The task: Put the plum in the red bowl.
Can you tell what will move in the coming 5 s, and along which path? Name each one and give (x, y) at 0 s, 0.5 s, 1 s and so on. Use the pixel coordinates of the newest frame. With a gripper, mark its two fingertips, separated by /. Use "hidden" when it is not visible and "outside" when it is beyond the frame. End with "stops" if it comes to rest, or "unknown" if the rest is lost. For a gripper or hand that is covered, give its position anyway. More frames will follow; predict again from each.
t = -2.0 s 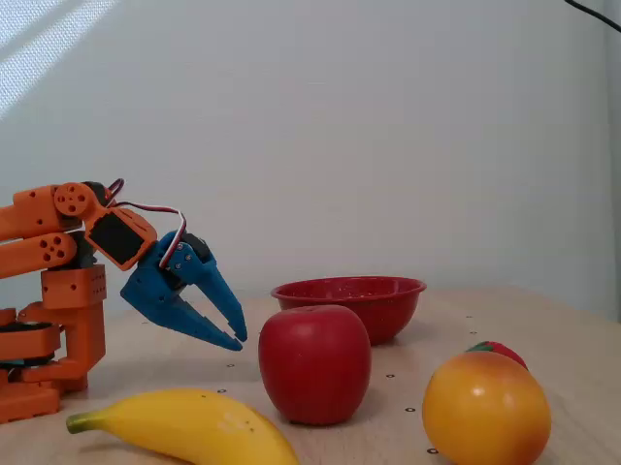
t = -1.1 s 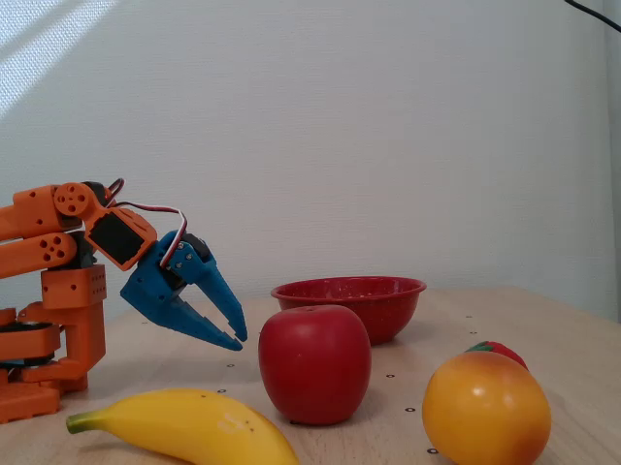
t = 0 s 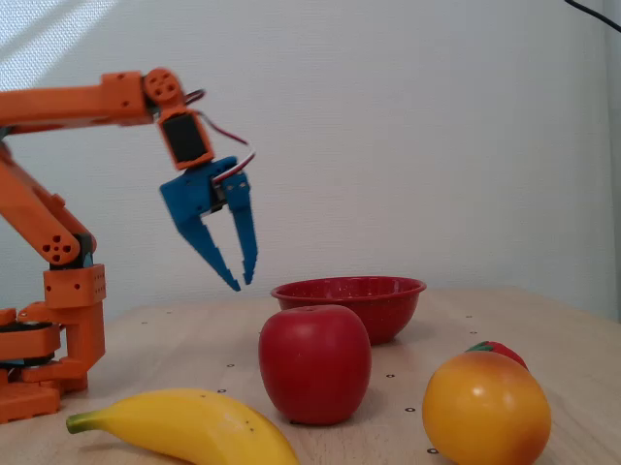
dark purple plum: hidden hidden hidden hidden hidden (342, 355) (341, 356) (358, 360) (367, 361) stops
blue robot gripper: (238, 289)/(248, 283) (252, 286)/(290, 282) (265, 304)/(332, 303) (284, 330)/(357, 328) (293, 330)/(373, 327) (295, 340)/(375, 338) (302, 360)/(380, 356) (299, 367)/(342, 367) (301, 340)/(338, 339) (322, 317)/(377, 310) (330, 321)/(403, 314)

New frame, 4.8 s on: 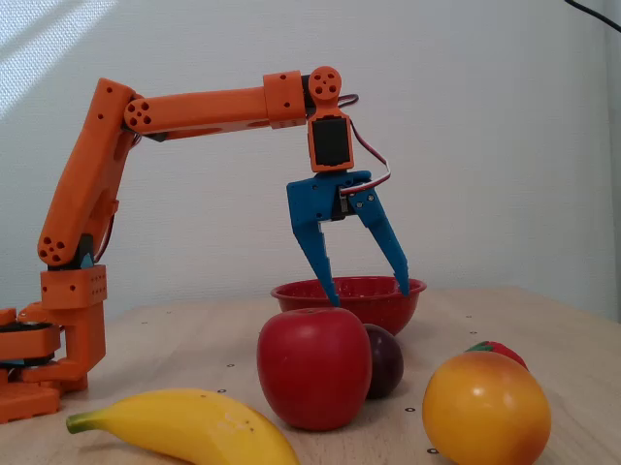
dark purple plum: (368, 361) (368, 361) (366, 360) (366, 359) (375, 358) (373, 359) (364, 360) (347, 357) (357, 205) (314, 210) (335, 305)
blue robot gripper: (337, 305)/(406, 294) (319, 344)/(400, 343) (320, 360)/(405, 359) (322, 370)/(412, 367) (324, 357)/(425, 347) (320, 351)/(414, 347) (316, 375)/(407, 378) (309, 369)/(385, 378) (330, 236)/(400, 210) (295, 236)/(342, 212) (297, 295)/(352, 273)

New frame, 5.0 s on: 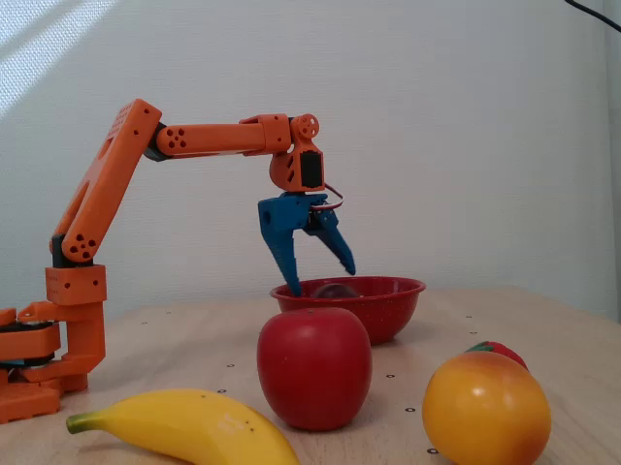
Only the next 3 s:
dark purple plum: (335, 305) (332, 304) (328, 305) (327, 305) stops
blue robot gripper: (297, 295)/(352, 273) (312, 235)/(333, 224) (287, 208)/(294, 201) (241, 248)/(247, 239) (245, 308)/(249, 297) (249, 340)/(253, 330) (241, 347)/(246, 338)

